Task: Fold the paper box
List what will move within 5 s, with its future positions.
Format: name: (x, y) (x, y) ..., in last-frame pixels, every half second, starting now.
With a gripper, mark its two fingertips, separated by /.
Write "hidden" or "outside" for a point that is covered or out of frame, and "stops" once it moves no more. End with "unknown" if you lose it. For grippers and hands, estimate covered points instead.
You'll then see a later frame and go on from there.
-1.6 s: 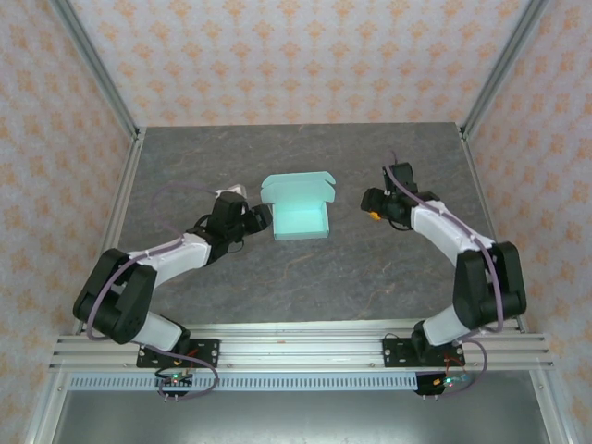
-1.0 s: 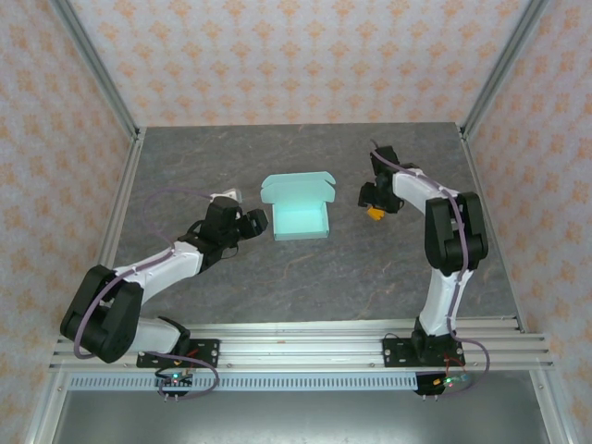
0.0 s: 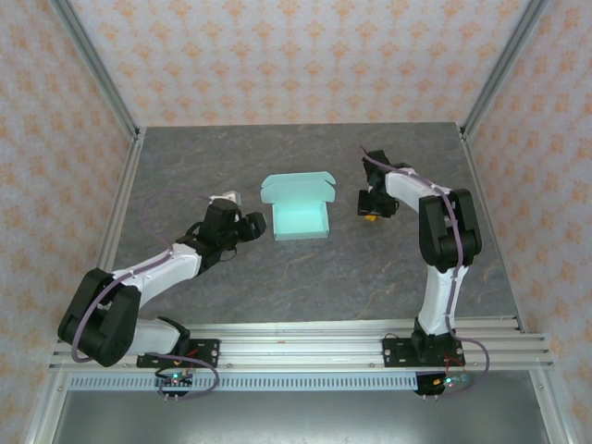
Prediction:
small orange block: (372, 214) hidden hidden hidden (297, 222) (297, 222) (297, 222) (297, 221) (296, 220) (295, 217) hidden
robot's left gripper: (244, 224)/(261, 219) (241, 227)/(257, 223) (234, 229)/(251, 224) (231, 231)/(248, 226) (232, 224)/(252, 220) (240, 187)/(262, 193) (253, 183)/(273, 192) (261, 185)/(275, 192) (264, 189)/(270, 192) (267, 190)/(268, 191) (270, 189)/(271, 189)
robot's right gripper: (365, 213)/(378, 214) (368, 217)/(376, 218) (301, 220)/(309, 218) (292, 223)/(304, 220) (311, 207)/(329, 202) (332, 192)/(349, 187) (324, 193)/(337, 187) (323, 190)/(331, 186) (324, 185)/(327, 183) stops

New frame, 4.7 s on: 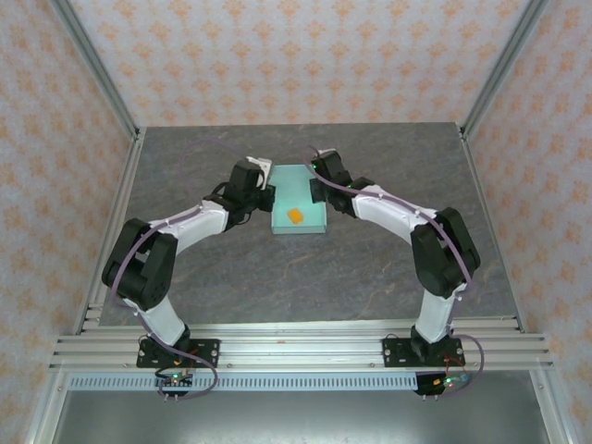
mint green paper box: (298, 199) (300, 203) (302, 207) (303, 211) (303, 216) (303, 220) (302, 222) (301, 218) (300, 213) (299, 206) (300, 198)
small orange block: (295, 216) hidden hidden hidden hidden (297, 226) (297, 227) (298, 227) (298, 223) (299, 218) (299, 214)
robot's left gripper: (269, 190)/(271, 190) (271, 190)/(271, 190) (272, 198)/(272, 198) (274, 207)/(274, 207) (275, 212)/(275, 212) (274, 214)/(275, 214) (274, 219)/(276, 219) (264, 226)/(272, 224) (260, 224)/(278, 221) (247, 211)/(265, 207) (248, 211)/(266, 210)
robot's right gripper: (323, 183)/(324, 183) (324, 182)/(324, 182) (323, 186)/(323, 186) (325, 192)/(325, 192) (326, 197)/(326, 197) (326, 202)/(326, 202) (328, 207)/(328, 207) (331, 207)/(331, 207) (332, 204)/(332, 204) (330, 202)/(330, 202) (326, 195)/(328, 195)

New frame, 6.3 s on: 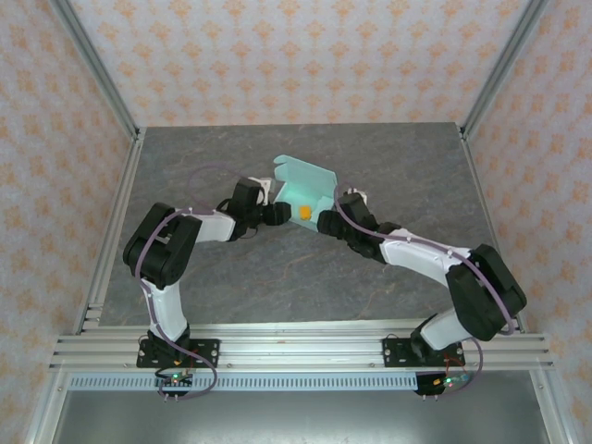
mint green paper box: (305, 193) (323, 207) (324, 207) (325, 207) (327, 208) (328, 207) (327, 204) (324, 200) (331, 200) stops
small orange block: (304, 212) (320, 227) (320, 227) (320, 227) (323, 228) (327, 227) (329, 225) (327, 222) (330, 221) (335, 221) (335, 217)
robot's left gripper: (273, 209)/(289, 209) (288, 222)/(303, 223) (282, 209)/(304, 212) (293, 210)/(312, 215) (295, 213)/(313, 218) (301, 223)/(317, 227) (301, 228)/(318, 233) (299, 231)/(316, 236) (297, 234)/(314, 239) stops
robot's right gripper: (325, 219)/(347, 223) (333, 210)/(353, 219) (340, 210)/(363, 218) (342, 230)/(355, 238) (340, 229)/(347, 233) (348, 227)/(353, 229) (350, 220)/(354, 221) (350, 218)/(354, 219) (352, 220)/(357, 221) stops

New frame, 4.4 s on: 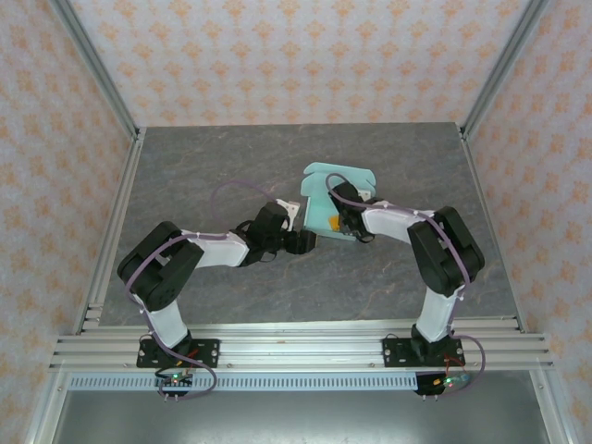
small orange block: (335, 222) (335, 218) (335, 216) (337, 216) (339, 216) (339, 216) (339, 216) (339, 216) (339, 216) (336, 211) (334, 207)
robot's left gripper: (297, 233)/(314, 238) (296, 234)/(313, 239) (295, 235)/(313, 239) (294, 233)/(311, 238) (293, 234)/(311, 238) (293, 234)/(311, 238) (289, 226)/(307, 230) (275, 196)/(296, 201) (289, 186)/(308, 193) (300, 180)/(311, 186) (305, 180)/(309, 182)
robot's right gripper: (353, 225)/(362, 225) (353, 222)/(360, 222) (358, 219)/(360, 219) (356, 218)/(364, 218) (353, 208)/(367, 209) (357, 209)/(368, 209) (354, 201)/(371, 202) (368, 180)/(388, 180) (360, 179)/(373, 178) (362, 179)/(367, 179) (364, 179)/(365, 179)

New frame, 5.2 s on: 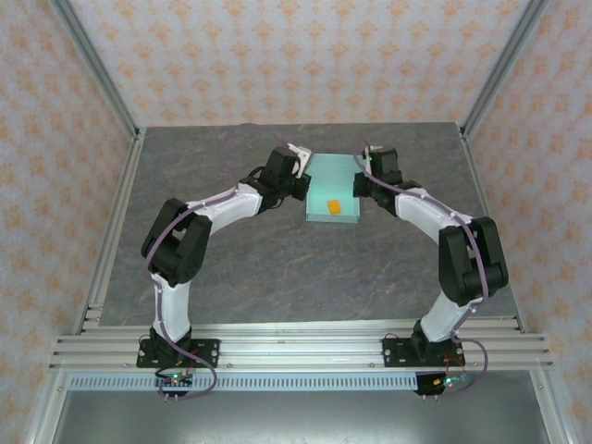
mint green paper box: (333, 188) (327, 193) (324, 198) (322, 204) (320, 209) (319, 213) (318, 218) (316, 212) (313, 204) (311, 201) (311, 199)
small orange block: (334, 206) (326, 210) (323, 212) (321, 215) (319, 216) (318, 218) (316, 219) (316, 217) (314, 213) (312, 210) (310, 208)
robot's left gripper: (305, 178)/(306, 179) (300, 183)/(300, 183) (293, 193)/(293, 193) (291, 201)/(292, 201) (290, 209)/(290, 209) (289, 212)/(289, 212) (288, 214)/(288, 214) (289, 214)/(289, 214) (285, 215)/(285, 215) (286, 214)/(286, 214) (283, 211)/(283, 211)
robot's right gripper: (362, 180)/(362, 180) (354, 186)/(354, 186) (347, 188)/(347, 188) (343, 192)/(343, 192) (342, 197)/(342, 197) (342, 202)/(342, 202) (342, 206)/(342, 206) (342, 206)/(346, 207) (343, 212)/(352, 213) (352, 202)/(363, 204) (357, 189)/(371, 191)

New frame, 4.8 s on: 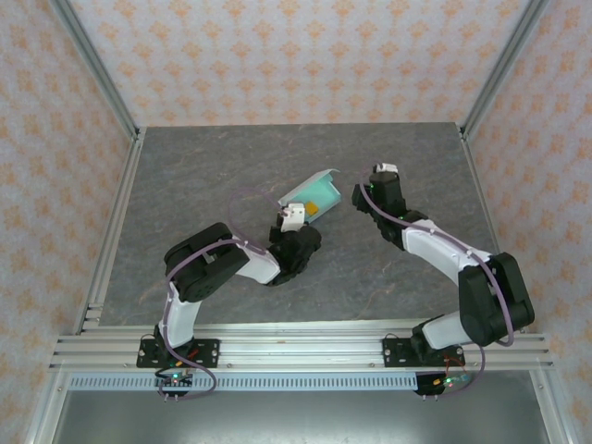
robot's left gripper: (284, 212)/(284, 212) (284, 211)/(284, 211) (284, 211)/(284, 211) (286, 211)/(286, 211) (286, 210)/(290, 211) (284, 212)/(299, 215) (285, 216)/(302, 222) (261, 221)/(281, 227) (268, 211)/(289, 217) (266, 206)/(286, 209) (271, 197)/(286, 199)
robot's right gripper: (360, 189)/(373, 191) (349, 176)/(365, 178) (323, 159)/(343, 162) (327, 174)/(345, 176) (332, 179)/(348, 182) (332, 180)/(348, 182) (332, 180)/(348, 182) (327, 169)/(347, 173) (354, 170)/(374, 176) (350, 191)/(361, 196) (341, 197)/(350, 200)

